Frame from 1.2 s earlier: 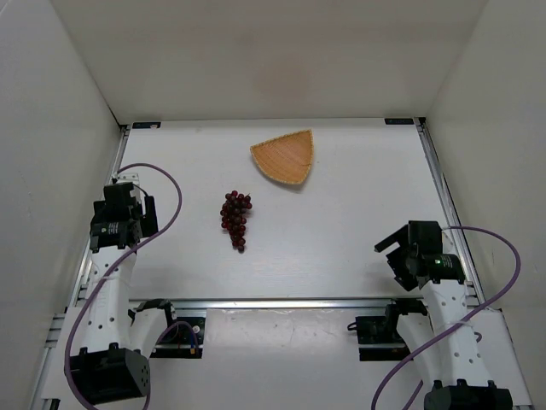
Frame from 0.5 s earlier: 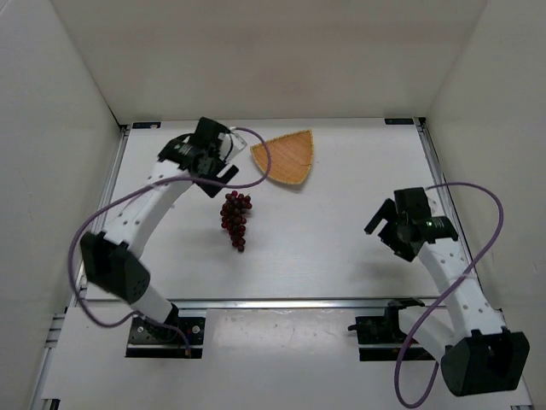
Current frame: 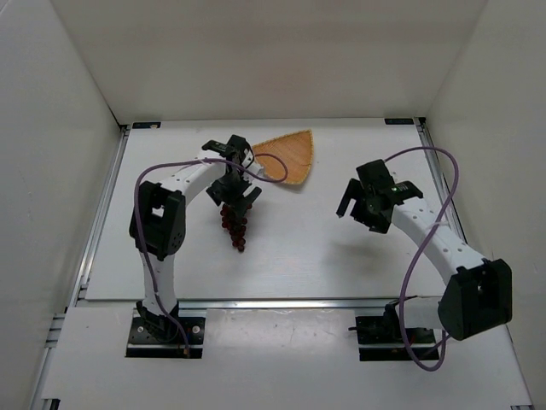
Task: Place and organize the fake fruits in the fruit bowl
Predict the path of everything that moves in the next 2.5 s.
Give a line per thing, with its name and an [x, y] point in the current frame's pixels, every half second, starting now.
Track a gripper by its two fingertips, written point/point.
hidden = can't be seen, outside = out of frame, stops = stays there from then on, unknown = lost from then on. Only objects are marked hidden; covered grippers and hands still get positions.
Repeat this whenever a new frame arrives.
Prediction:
dark red grape bunch: [235, 219] [243, 211] [250, 168] [277, 140] [282, 158] [282, 157]
left gripper: [258, 190]/[210, 190] [246, 203]/[237, 201] [254, 158]/[245, 159] [288, 122]/[273, 123] [275, 123]/[251, 121] [185, 154]/[165, 154]
right gripper: [339, 215]/[371, 230] [336, 208]/[368, 223] [340, 203]/[372, 217] [349, 198]/[381, 212] [357, 199]/[389, 214] [361, 208]/[391, 226]

